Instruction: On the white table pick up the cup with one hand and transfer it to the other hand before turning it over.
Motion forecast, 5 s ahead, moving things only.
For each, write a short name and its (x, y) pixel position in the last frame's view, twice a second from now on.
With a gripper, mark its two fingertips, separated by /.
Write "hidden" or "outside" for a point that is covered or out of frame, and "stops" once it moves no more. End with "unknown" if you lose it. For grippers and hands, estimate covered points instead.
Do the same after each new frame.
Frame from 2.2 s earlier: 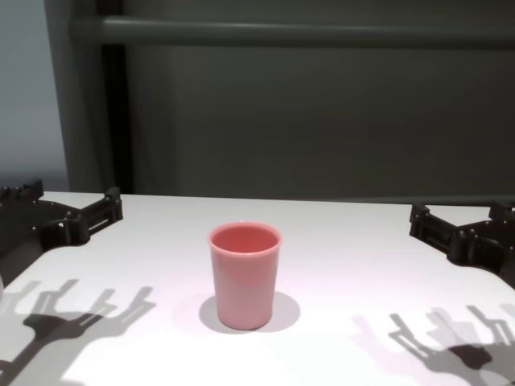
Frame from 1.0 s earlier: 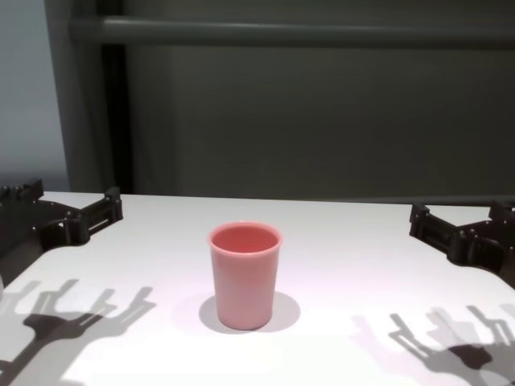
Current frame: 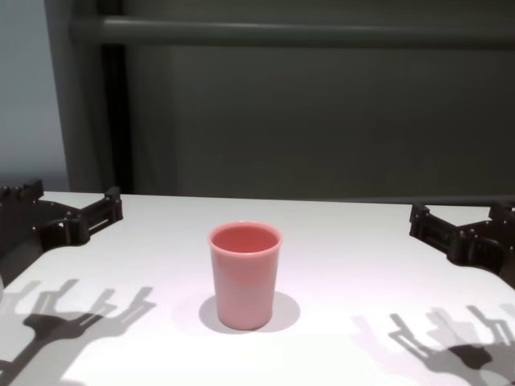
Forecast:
robot's left gripper: (37, 185)/(109, 193) (37, 185)/(109, 193) (37, 185)/(109, 193) (37, 185)/(109, 193) (37, 185)/(109, 192) (24, 177)/(97, 191) (30, 152)/(97, 185) (70, 131)/(124, 182) (122, 121)/(159, 187) (169, 133)/(186, 208) (200, 159)/(199, 238)

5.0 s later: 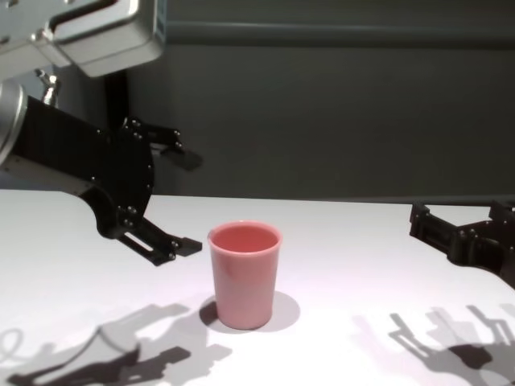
pink plastic cup: (245, 275) (245, 275) (245, 275) (245, 275) (245, 275) (245, 275) (245, 275) (245, 275) (245, 275) (242, 271) (231, 260)
robot's left gripper: (200, 159)/(199, 238) (219, 172)/(206, 250) (234, 187)/(211, 263) (254, 205)/(223, 279) (261, 220)/(224, 290) (255, 236)/(216, 303) (250, 247)/(210, 311) (248, 249)/(210, 311) (246, 255)/(215, 305) (239, 264)/(221, 293) (232, 271)/(225, 282)

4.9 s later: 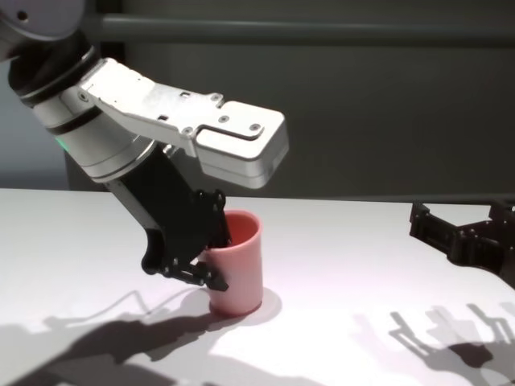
pink plastic cup: (230, 261) (234, 254) (243, 234) (268, 189) (298, 141) (328, 96) (358, 54) (384, 31) (401, 26) stops
robot's left gripper: (233, 270)/(225, 283) (229, 271)/(226, 276) (239, 253)/(236, 258) (268, 209)/(267, 214) (303, 155)/(304, 159) (338, 105)/(339, 109) (372, 54)/(374, 57) (397, 27)/(400, 30) (416, 20)/(420, 22) stops

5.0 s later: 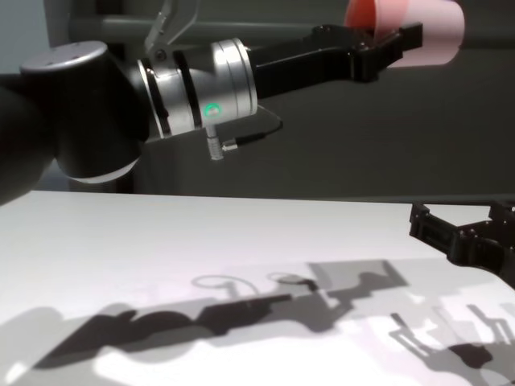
robot's right gripper: (418, 202)/(494, 201) (418, 202)/(494, 201) (418, 193)/(494, 191) (443, 140)/(513, 156) (494, 80)/outside (509, 49)/(510, 118) (508, 33)/(484, 106) (490, 12)/(460, 86) outside/(443, 71) (461, 5)/(426, 76) (448, 5)/(414, 75)

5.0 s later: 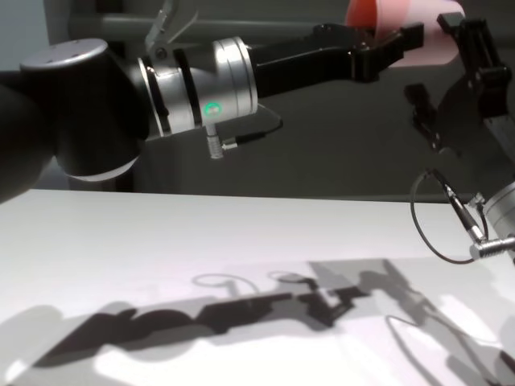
robot's left gripper: (419, 23)/(423, 24) (419, 23)/(423, 24) (419, 23)/(423, 24) (419, 23)/(423, 24) (419, 23)/(423, 24) (419, 23)/(423, 24) (419, 23)/(423, 24) (419, 23)/(423, 24) (419, 22)/(425, 24) (416, 19)/(437, 26) (409, 16)/(448, 29)
robot's right gripper: (448, 5)/(414, 75) outside/(415, 58) outside/(414, 48) outside/(409, 45) outside/(410, 42) outside/(412, 38) stops

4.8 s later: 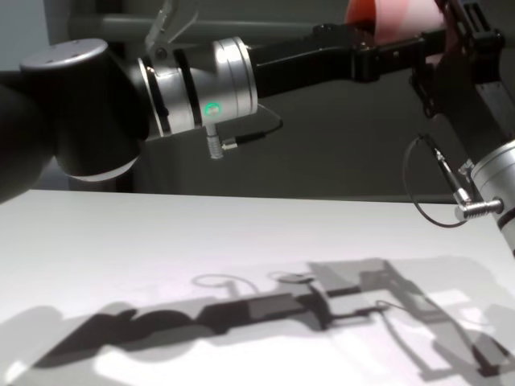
robot's left gripper: (412, 17)/(444, 27) (406, 16)/(452, 30) (405, 21)/(456, 38) (380, 33)/(431, 52) (327, 36)/(381, 55) (270, 47)/(328, 62) (216, 73)/(278, 84) (166, 105)/(231, 115) (136, 142)/(202, 151) (118, 163)/(186, 170) (113, 167)/(180, 172)

